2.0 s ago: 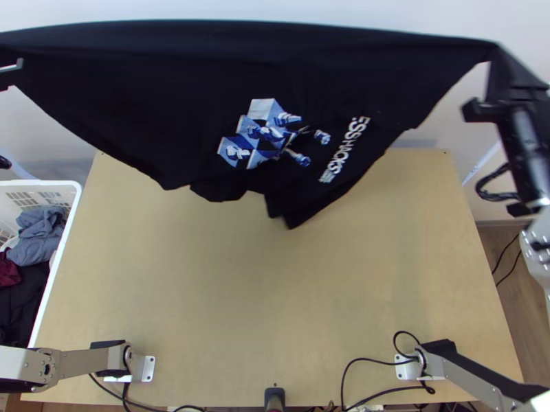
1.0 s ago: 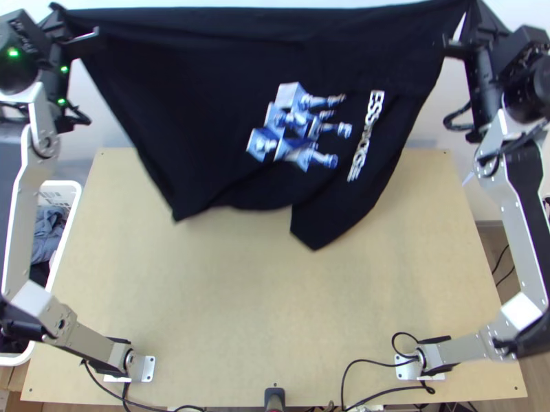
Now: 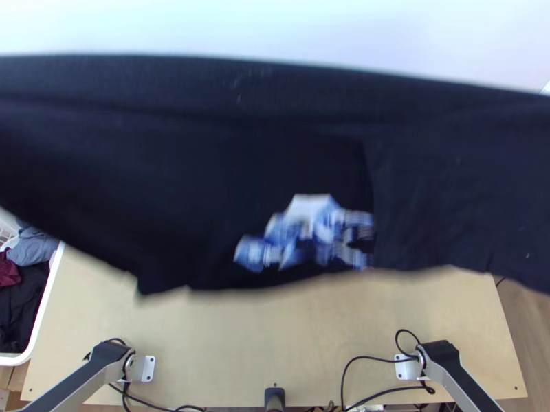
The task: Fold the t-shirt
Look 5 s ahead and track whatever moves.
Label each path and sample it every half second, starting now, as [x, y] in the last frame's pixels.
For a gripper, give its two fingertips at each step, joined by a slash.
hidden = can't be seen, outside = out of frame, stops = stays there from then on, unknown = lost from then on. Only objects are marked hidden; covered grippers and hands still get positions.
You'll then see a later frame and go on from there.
black printed t-shirt: [284, 172] [283, 286] [278, 293] [274, 273] [272, 242] stops
robot's left gripper: outside [78, 188]/[119, 178] [133, 217]/[161, 206] [146, 187]/[172, 175] [165, 150]/[165, 150] [148, 125]/[148, 125] [117, 142]/[117, 142] [107, 157]/[107, 157] [106, 165]/[106, 165] [106, 166]/[106, 166] [135, 211]/[135, 211]
robot's right gripper: outside [478, 154]/[478, 154] [392, 192]/[392, 192] [379, 166]/[379, 166] [377, 134]/[377, 134] [393, 115]/[393, 115] [426, 179]/[426, 179] [397, 276]/[397, 276] [384, 292]/[384, 292] [377, 297]/[377, 297] [373, 289]/[373, 289]

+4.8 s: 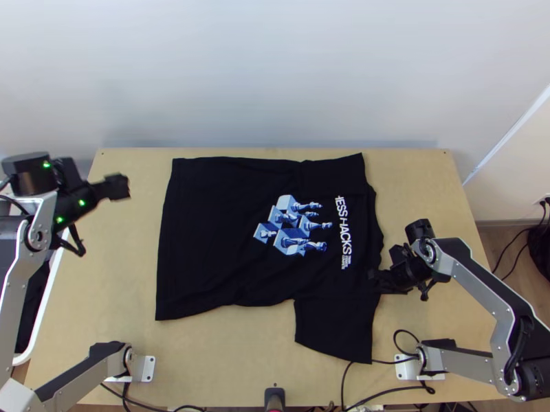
black printed t-shirt: [272, 243] [272, 243] [272, 243] [273, 242] [274, 241] [275, 228] [265, 195] [271, 132] [269, 92] [282, 195] [283, 292]
robot's left gripper: [114, 179]/[114, 179] [134, 282]/[134, 282] [150, 312]/[150, 312] [158, 315]/[158, 315] [162, 301]/[162, 301] [154, 252]/[154, 252] [114, 177]/[147, 175] [73, 96]/[112, 87] outside outside outside
robot's right gripper: [373, 291]/[373, 291] [374, 289]/[374, 289] [375, 289]/[375, 289] [375, 287]/[375, 287] [382, 285]/[382, 285] [385, 250]/[385, 250] [396, 194]/[396, 194] [433, 81]/[433, 81] outside outside outside

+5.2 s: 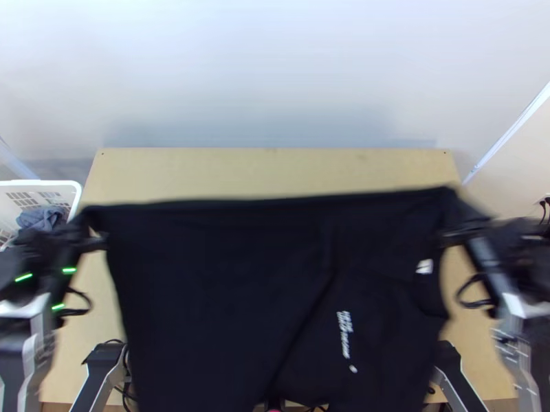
black printed t-shirt: [277, 305] [277, 298] [275, 273] [274, 249] [273, 246] [272, 248] [272, 255] stops
robot's left gripper: [87, 202]/[87, 202] [129, 208]/[158, 200] [146, 179]/[163, 173] [162, 161]/[162, 161] [163, 164]/[171, 161] [149, 178]/[173, 166] [153, 201]/[169, 194] [162, 214]/[162, 214] [151, 210]/[151, 210] [145, 210]/[145, 210] [144, 211]/[144, 211]
robot's right gripper: [451, 184]/[451, 184] [391, 207]/[391, 207] [378, 176]/[378, 176] [372, 161]/[372, 161] [372, 159]/[372, 159] [379, 162]/[379, 162] [374, 194]/[374, 194] [373, 204]/[373, 204] [384, 218]/[384, 218] [388, 273]/[388, 273] [382, 294]/[382, 294]

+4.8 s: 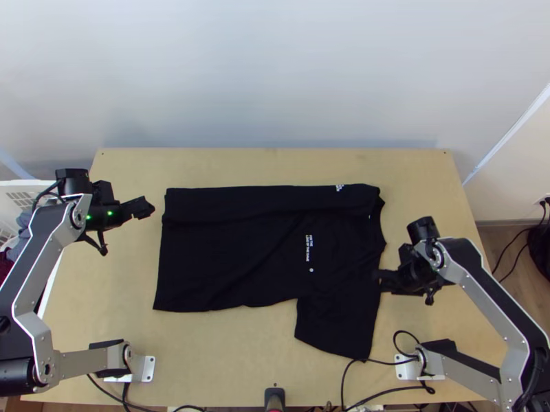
black printed t-shirt: [272, 256] [272, 256] [272, 256] [272, 256] [272, 256] [273, 255] [274, 253] [274, 244] [273, 235] [272, 225] [270, 215]
robot's left gripper: [144, 211]/[144, 211] [144, 211]/[144, 211] [150, 226]/[150, 226] [142, 292]/[142, 292] [156, 303]/[156, 303] [164, 304]/[164, 304] [148, 299]/[148, 299] [142, 271]/[161, 286] [141, 230]/[164, 242] [145, 191]/[168, 199] [151, 179]/[174, 184]
robot's right gripper: [385, 289]/[385, 289] [379, 293]/[379, 293] [370, 295]/[370, 295] [370, 295]/[370, 295] [371, 295]/[371, 295] [374, 293]/[374, 293] [380, 291]/[380, 291] [380, 282]/[380, 282] [380, 249]/[380, 249] [369, 208]/[369, 208] [363, 186]/[363, 186]

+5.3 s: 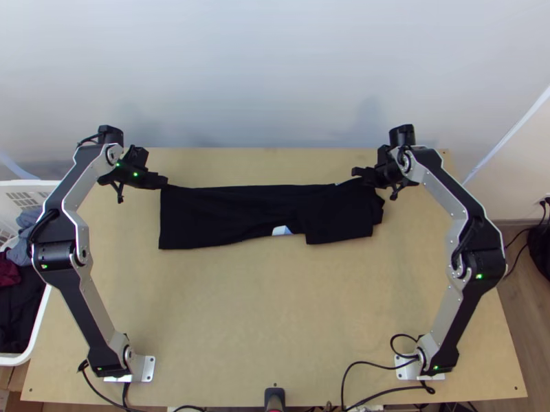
black printed t-shirt: [270, 213] [271, 211] [271, 211] [271, 212] [272, 212] [273, 212] [273, 211] [254, 213] [226, 214] [235, 213] [251, 213]
robot's left gripper: [154, 183]/[177, 186] [163, 186]/[171, 187] [165, 194]/[165, 194] [146, 203]/[146, 203] [157, 219]/[157, 219] [174, 217]/[174, 217] [202, 216]/[202, 216] [135, 221]/[135, 221] [125, 207]/[125, 207] [188, 190]/[188, 190] [236, 184]/[236, 184]
robot's right gripper: [363, 181]/[363, 181] [363, 186]/[363, 186] [369, 182]/[369, 182] [390, 150]/[390, 150] [390, 156]/[390, 156] [392, 155]/[392, 155] [393, 155]/[393, 155] [395, 159]/[395, 159] [394, 165]/[394, 165] [403, 164]/[403, 164] [407, 169]/[407, 169]

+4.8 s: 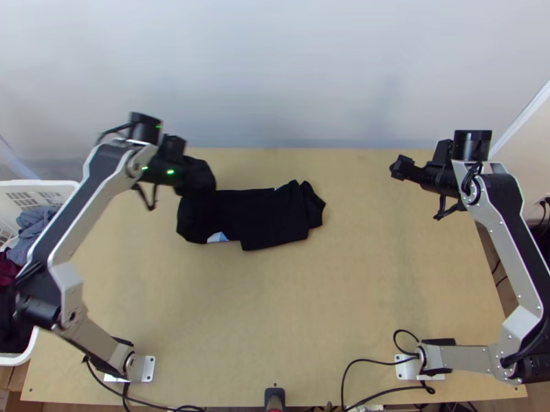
black printed t-shirt: [247, 212] [257, 214] [262, 215] [270, 214] [279, 213] [279, 214] [279, 215] [280, 215] [281, 215] [285, 215] [286, 217]
robot's left gripper: [215, 181]/[215, 181] [258, 186]/[258, 186] [284, 198]/[284, 198] [313, 200]/[313, 200] [330, 171]/[330, 171] [306, 193]/[306, 193] [294, 186]/[294, 186] [236, 178]/[236, 178] [231, 195]/[231, 195] [229, 190]/[229, 190] [230, 189]/[230, 189]
robot's right gripper: [405, 169]/[405, 169] [409, 172]/[409, 172] [408, 181]/[408, 181] [394, 197]/[394, 197] [371, 211]/[371, 211] [373, 204]/[373, 204] [371, 205]/[371, 205] [312, 190]/[312, 190] [280, 208]/[280, 208] [320, 183]/[320, 183] [334, 196]/[334, 196]

